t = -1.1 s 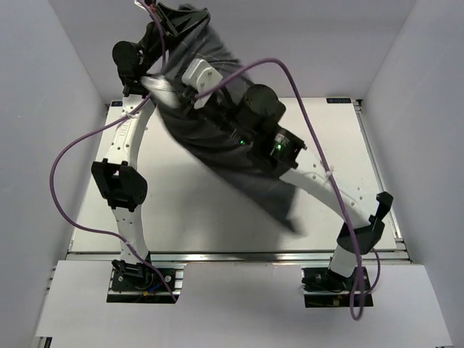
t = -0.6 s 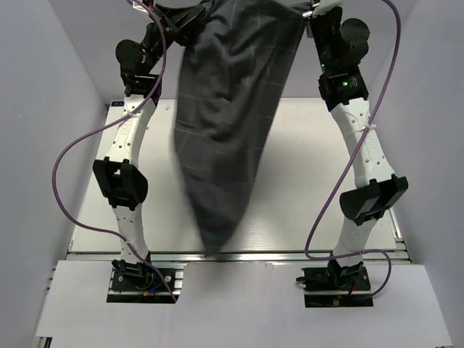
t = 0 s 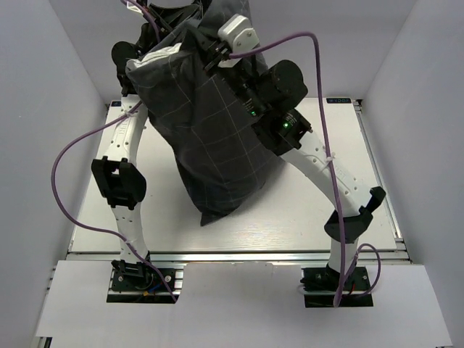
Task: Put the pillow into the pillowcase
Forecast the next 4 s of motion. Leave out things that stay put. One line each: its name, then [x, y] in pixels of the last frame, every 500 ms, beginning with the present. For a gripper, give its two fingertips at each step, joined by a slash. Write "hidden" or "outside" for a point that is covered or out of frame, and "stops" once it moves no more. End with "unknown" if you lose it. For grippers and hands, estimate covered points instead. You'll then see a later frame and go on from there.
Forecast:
dark checked pillowcase: [212, 116] [263, 115] [281, 109] [309, 103] [273, 95] [241, 150] [233, 170] stops
white pillow: [203, 111] [258, 96] hidden [310, 83] [263, 85] [228, 151] hidden hidden hidden
robot's left gripper: [199, 6]/[199, 6] [202, 8]/[202, 8] [238, 16]/[238, 16] [274, 28]/[274, 28] [204, 63]/[204, 63] [177, 104]/[170, 94] [147, 109]/[146, 107] [188, 122]/[195, 118] [177, 119]/[192, 120]
robot's right gripper: [191, 17]/[191, 17] [316, 13]/[316, 13] outside outside [263, 22]/[263, 22] [206, 87]/[211, 82] [201, 109]/[208, 94] [258, 115]/[277, 102] [271, 113]/[292, 102]

